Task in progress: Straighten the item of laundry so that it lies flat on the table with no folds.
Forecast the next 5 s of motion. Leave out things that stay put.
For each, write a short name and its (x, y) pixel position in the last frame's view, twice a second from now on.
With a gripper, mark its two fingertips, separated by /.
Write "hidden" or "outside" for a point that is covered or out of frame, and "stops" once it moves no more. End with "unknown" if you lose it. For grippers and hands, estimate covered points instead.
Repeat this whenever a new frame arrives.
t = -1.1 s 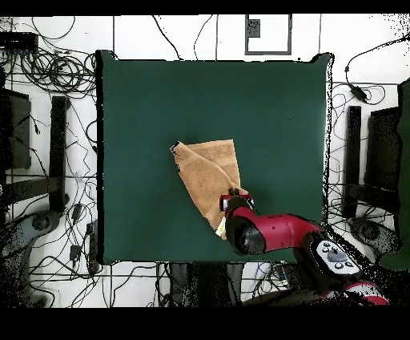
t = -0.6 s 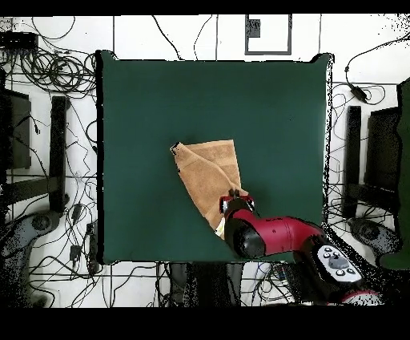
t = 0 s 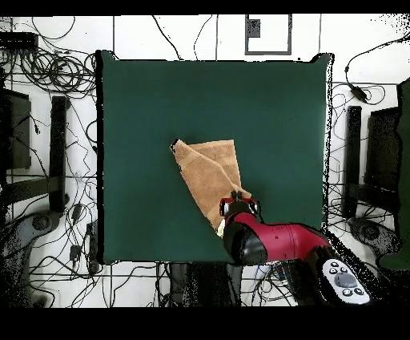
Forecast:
tan towel: (213, 182) (211, 183) (208, 183) (208, 183) (207, 184) (205, 185) (203, 186) (201, 188) (199, 188) stops
gripper: (236, 192)/(236, 192) (232, 190)/(232, 190) (210, 189)/(210, 189) (201, 190)/(201, 190) (202, 192)/(202, 192) (204, 209)/(204, 209) (196, 217)/(196, 217) (189, 217)/(189, 217) (185, 221)/(185, 221) (181, 222)/(181, 222) (177, 224)/(177, 224)

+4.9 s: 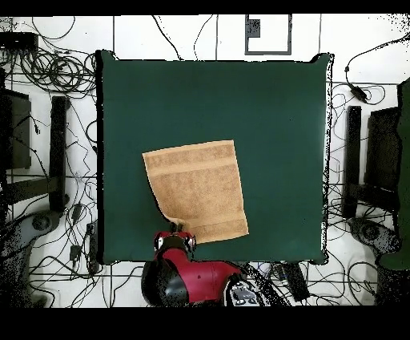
gripper: (178, 224)/(178, 224) (175, 225)/(175, 225) (175, 227)/(175, 227) (175, 229)/(175, 229) (170, 230)/(178, 231) (168, 233)/(180, 234) (167, 234)/(180, 235) (173, 238)/(186, 240) (179, 246)/(193, 252) (180, 237)/(195, 243) (191, 206)/(206, 210)

